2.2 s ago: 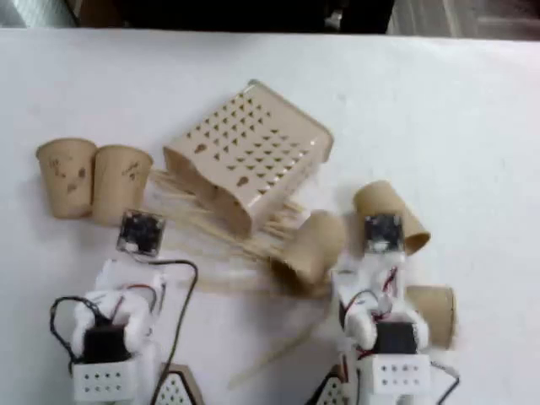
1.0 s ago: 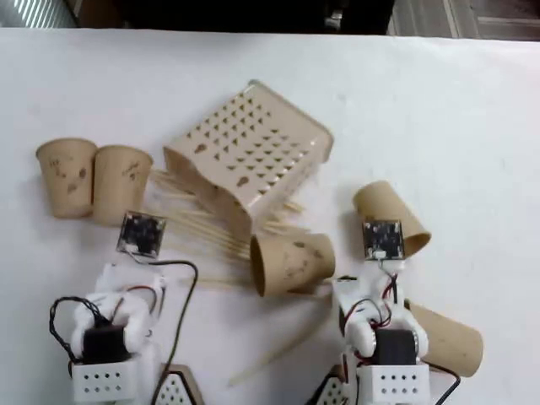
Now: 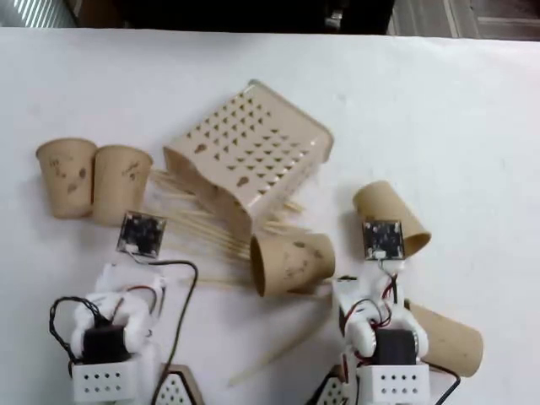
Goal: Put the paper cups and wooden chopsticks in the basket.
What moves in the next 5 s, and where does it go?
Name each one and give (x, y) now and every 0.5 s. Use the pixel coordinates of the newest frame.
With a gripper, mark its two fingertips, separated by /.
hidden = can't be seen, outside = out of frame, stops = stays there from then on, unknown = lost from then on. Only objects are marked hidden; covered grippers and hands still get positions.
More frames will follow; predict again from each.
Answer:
beige perforated basket: (250, 158) (250, 158) (250, 158) (250, 158) (250, 158) (250, 158) (252, 152) (254, 145) (262, 136) (283, 117) (323, 93)
brown paper cup: (291, 263) (291, 263) (291, 263) (290, 262) (290, 262) (290, 262) (289, 257) (288, 252) (287, 248) stops
left gripper: (143, 277)/(150, 278) (143, 277)/(150, 278) (144, 273)/(151, 275) (144, 268)/(153, 271) (120, 267)/(128, 267) stops
right gripper: (354, 284)/(364, 284) (354, 284)/(364, 284) (355, 279)/(366, 279) (356, 273)/(368, 273) (354, 214)/(373, 211) (263, 191)/(305, 162) (250, 186)/(280, 163) (237, 182)/(255, 165) (247, 162)/(258, 150) (293, 120)/(303, 111) (342, 84)/(351, 78)

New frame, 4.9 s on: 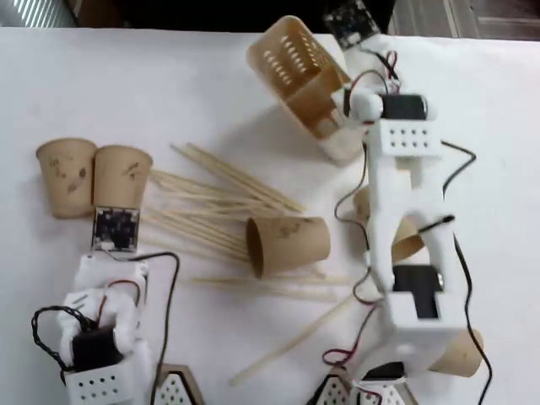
beige perforated basket: (316, 94) (345, 89) (357, 91) (357, 94) (351, 96) (345, 98) (342, 100) (331, 121) stops
right gripper: (333, 89)/(343, 83) (366, 72)/(376, 69) (365, 69)/(383, 67) (344, 76)/(372, 67) (340, 86)/(362, 69) (336, 96)/(353, 71) (334, 96)/(350, 71) (325, 114)/(339, 90) (332, 114)/(359, 89) (373, 141)/(405, 121) (389, 179)/(418, 161)

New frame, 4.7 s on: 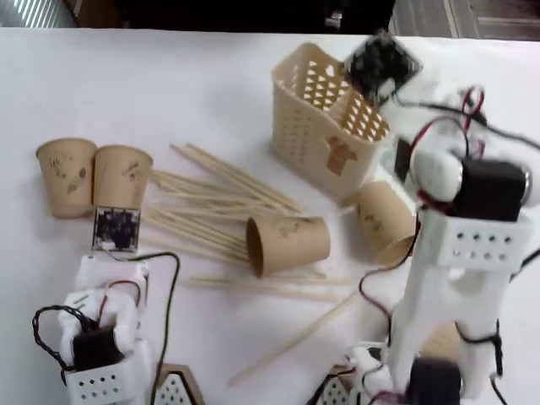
brown paper cup: (386, 224) (386, 224) (386, 225) (391, 205) (398, 179) (405, 153) (369, 105) (368, 93) (372, 82) (368, 96) (365, 111)
left gripper: (119, 267)/(127, 267) (119, 267)/(127, 267) (119, 267)/(127, 267) (119, 267)/(127, 267) (119, 267)/(127, 267) (119, 267)/(127, 267) (119, 267)/(127, 267) (119, 267)/(127, 267) (119, 267)/(127, 267) (133, 245)/(152, 250) (147, 223)/(177, 233)
right gripper: (390, 152)/(424, 133) (388, 198)/(415, 180) (387, 244)/(406, 226) (398, 225)/(414, 212) (412, 191)/(425, 183) (426, 156)/(437, 154) (402, 94)/(413, 91) (397, 87)/(408, 85) (402, 76)/(413, 74) (401, 103)/(417, 102) (400, 130)/(420, 129)

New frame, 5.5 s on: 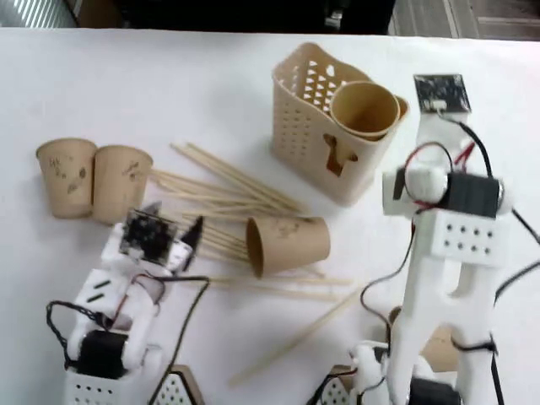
brown paper cup: (287, 245) (288, 245) (290, 245) (290, 246) (290, 246) (291, 246) (294, 248) (297, 250) (302, 220) (311, 170) (337, 134)
left gripper: (160, 202)/(202, 216) (195, 210)/(229, 234) (229, 219)/(255, 252) (248, 228)/(267, 262) (257, 229)/(270, 261) (266, 223)/(273, 252) (269, 225)/(275, 246) (273, 227)/(277, 239) (271, 197)/(275, 206) (273, 149)/(278, 157) (304, 116)/(309, 122)
right gripper: (399, 157)/(424, 156) (402, 173)/(425, 173) (405, 190)/(425, 190) (407, 197)/(425, 197) (406, 198)/(425, 198) (405, 199)/(424, 199) (405, 199)/(424, 199) (405, 199)/(424, 199) (409, 199)/(428, 200) (417, 199)/(435, 201) (425, 199)/(444, 203)

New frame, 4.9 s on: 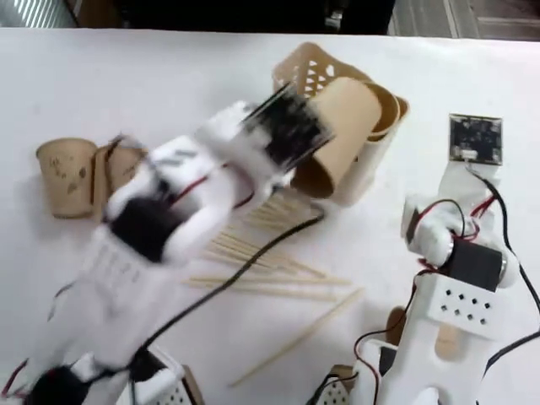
brown paper cup: (335, 136) (343, 124) (351, 113) (358, 110) (363, 118) stops
left gripper: (302, 118)/(307, 125) (312, 106)/(318, 112) (322, 94)/(328, 99) (330, 83)/(349, 79) (328, 79)/(369, 62) (285, 102)/(320, 93) (242, 126)/(272, 125) (214, 163)/(237, 170) (202, 200)/(222, 209) (205, 209)/(224, 218) (206, 210)/(224, 219)
right gripper: (424, 199)/(442, 202) (431, 200)/(450, 204) (439, 200)/(458, 205) (444, 201)/(462, 206) (440, 205)/(459, 208) (420, 225)/(442, 219) (401, 245)/(425, 230) (394, 273)/(419, 253) (402, 312)/(427, 290) (401, 321)/(427, 298) (416, 309)/(439, 291)

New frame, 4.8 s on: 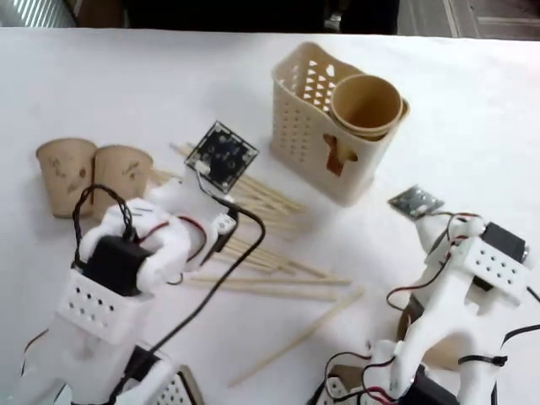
brown paper cup: (442, 336) (446, 332) (446, 334) (444, 333) (441, 328) (418, 304) (378, 267) (377, 175) (371, 130) (363, 96) (355, 62)
left gripper: (206, 210)/(224, 219) (206, 210)/(224, 219) (209, 214)/(227, 223) (210, 215)/(229, 224) (212, 217)/(230, 226) (213, 219)/(231, 228) (213, 221)/(232, 230) (208, 218)/(226, 228) (201, 216)/(219, 224) (193, 213)/(212, 221) (185, 211)/(205, 218)
right gripper: (408, 316)/(431, 295) (427, 300)/(451, 283) (426, 304)/(445, 291) (426, 306)/(439, 296) (424, 295)/(433, 287) (405, 268)/(414, 261) (380, 228)/(390, 224) (406, 152)/(417, 149) (404, 108)/(414, 105) (395, 71)/(405, 69) (386, 35)/(395, 33)

